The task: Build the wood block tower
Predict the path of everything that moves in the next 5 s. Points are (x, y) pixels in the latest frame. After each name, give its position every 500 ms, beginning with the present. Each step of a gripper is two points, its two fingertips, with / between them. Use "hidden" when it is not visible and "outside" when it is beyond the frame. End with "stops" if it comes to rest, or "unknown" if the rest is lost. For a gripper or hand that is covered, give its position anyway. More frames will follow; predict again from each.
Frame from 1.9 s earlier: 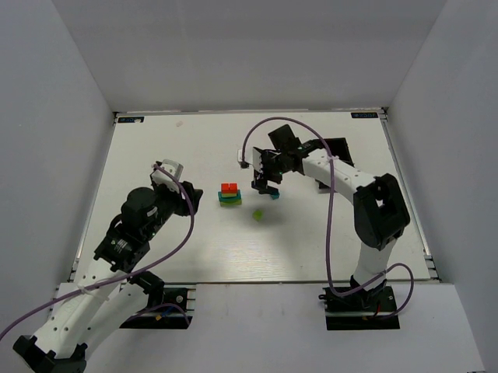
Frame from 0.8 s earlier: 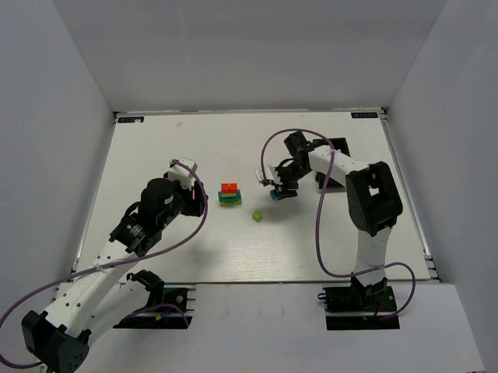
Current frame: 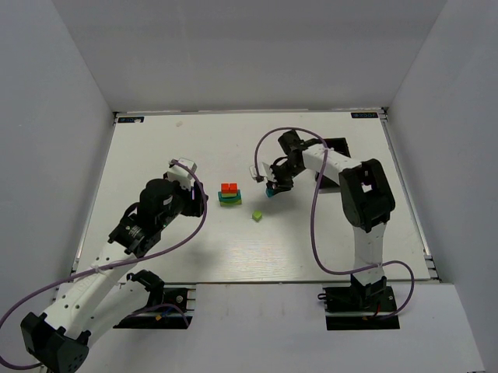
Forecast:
small teal cube: (270, 192) (257, 196) (247, 197) stops
robot's left gripper: (190, 190)/(207, 196) (190, 189)/(207, 196) (190, 189)/(207, 195) (190, 189)/(207, 195) (190, 189)/(207, 195) (190, 189)/(207, 195) (190, 189)/(207, 195) (190, 189)/(207, 195) (200, 193)/(200, 193) stops
robot's right gripper: (272, 193)/(270, 188) (256, 197)/(255, 191) (249, 198)/(248, 192) (245, 197)/(245, 192) (245, 197)/(245, 192) (245, 198)/(244, 192) (245, 206)/(243, 186) (255, 199)/(256, 178) (268, 205)/(265, 195) (262, 219)/(255, 205) (258, 220)/(254, 214)

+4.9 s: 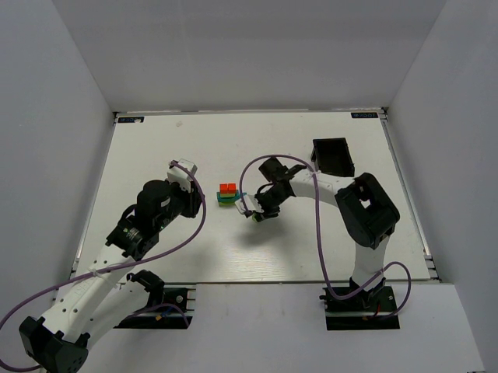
small lime green cube: (258, 215) (258, 213) (250, 196) (245, 189) (241, 191) (241, 192) (240, 192) (240, 192) hidden hidden hidden
robot's right gripper: (258, 221)/(254, 213) (258, 216)/(255, 210) (252, 200)/(251, 194) (248, 194)/(247, 187) (245, 196)/(244, 189) (245, 197)/(244, 191) (244, 197)/(243, 191) (244, 197)/(243, 190) (243, 200)/(242, 185) stops

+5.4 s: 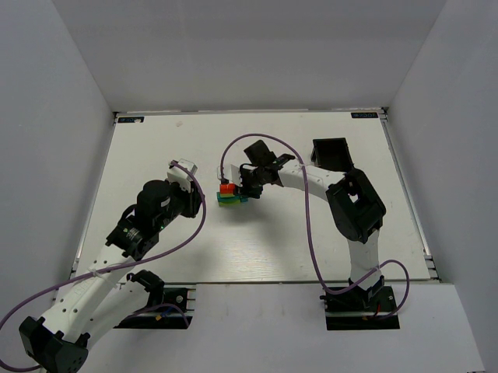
robot's left gripper: (197, 192)/(204, 195) (197, 192)/(204, 195) (197, 192)/(204, 195) (197, 192)/(204, 195) (197, 192)/(204, 195) (197, 192)/(204, 195) (197, 192)/(204, 195) (197, 192)/(204, 195) (187, 188)/(210, 197) stops
robot's right gripper: (243, 197)/(242, 186) (243, 197)/(242, 189) (243, 196)/(242, 189) (242, 196)/(241, 189) (242, 196)/(241, 189) (242, 197)/(241, 189) (244, 205)/(241, 186) (250, 211)/(247, 189) (264, 199)/(265, 176) (280, 186)/(294, 165) (293, 196)/(310, 176)

